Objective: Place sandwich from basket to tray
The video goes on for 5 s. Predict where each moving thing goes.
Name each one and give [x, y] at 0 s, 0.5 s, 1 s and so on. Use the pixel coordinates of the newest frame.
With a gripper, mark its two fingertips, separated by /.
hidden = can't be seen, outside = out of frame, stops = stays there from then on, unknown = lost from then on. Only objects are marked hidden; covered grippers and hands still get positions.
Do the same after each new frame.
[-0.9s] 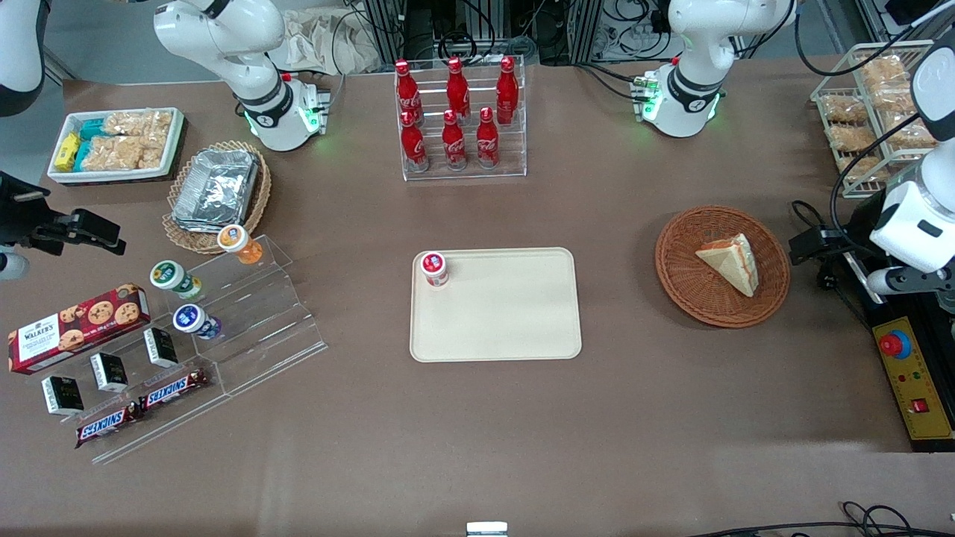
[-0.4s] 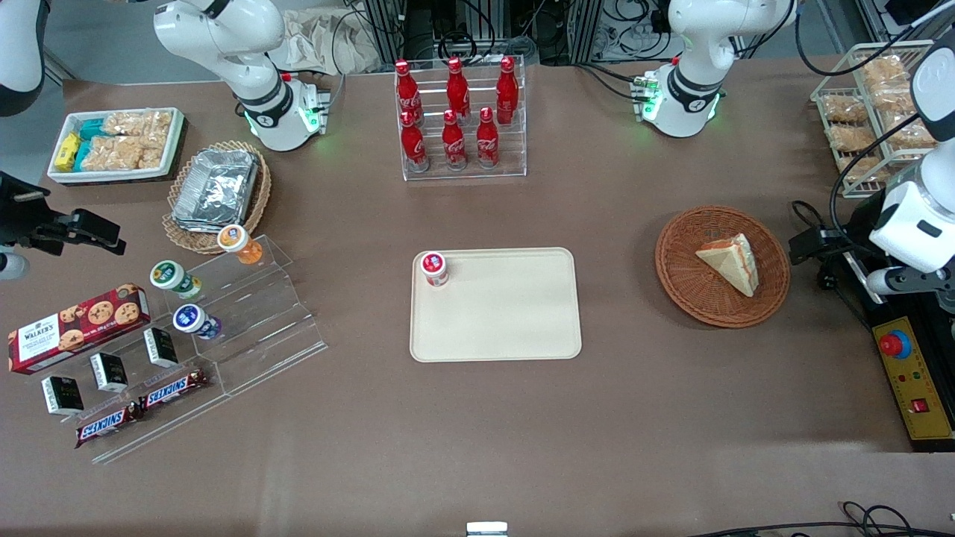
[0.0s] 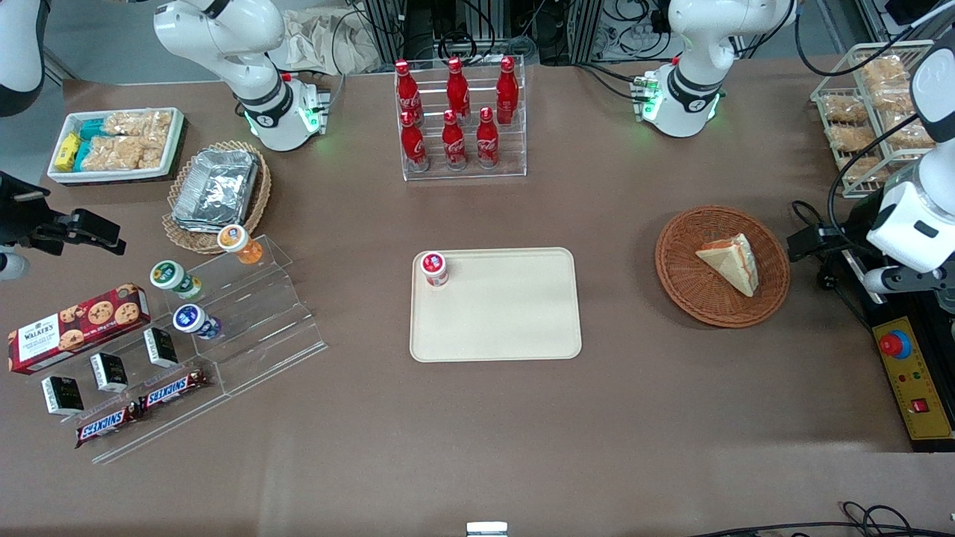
triangular sandwich: [730, 263] [730, 263] [730, 263] [730, 263] [730, 263] [730, 263] [730, 263] [730, 263] [737, 261] [752, 254] [747, 251]
gripper: [792, 258]/[849, 252] [789, 256]/[846, 250] [780, 248]/[835, 242] [772, 240]/[819, 228] [755, 247]/[791, 225] [738, 261]/[765, 233] [725, 267]/[748, 237] [718, 273]/[740, 244] [725, 267]/[735, 254] [746, 254]/[757, 241] [760, 247]/[773, 237]

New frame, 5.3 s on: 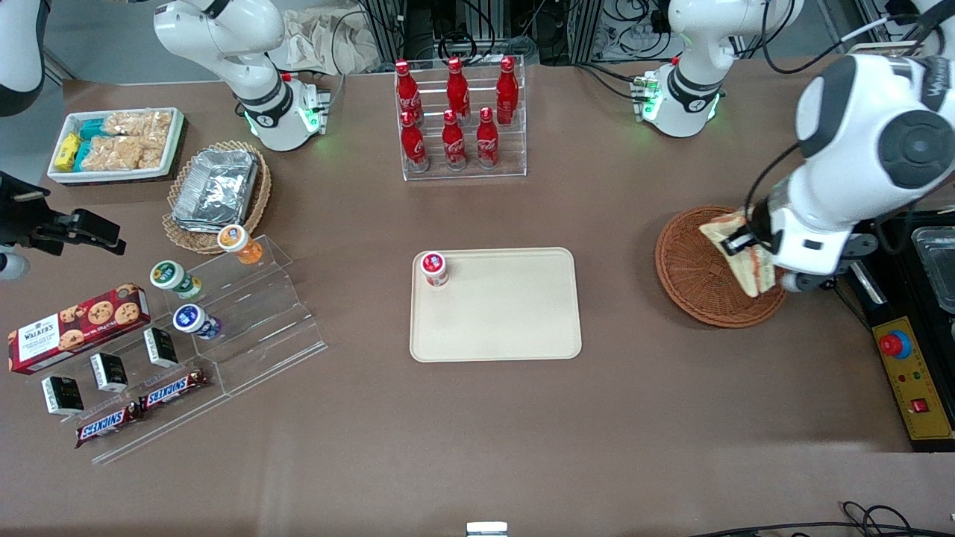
triangular sandwich: [742, 251] [657, 261] [597, 282] hidden hidden hidden hidden hidden [558, 300] stops
gripper: [731, 247]/[745, 238] [642, 247]/[657, 242] [583, 274]/[598, 271] [563, 287]/[577, 285] [558, 293]/[572, 292] [546, 289]/[561, 288] [548, 292]/[569, 290] [553, 300]/[594, 295] [597, 294]/[643, 288] [688, 295]/[740, 294] [775, 272]/[833, 273]

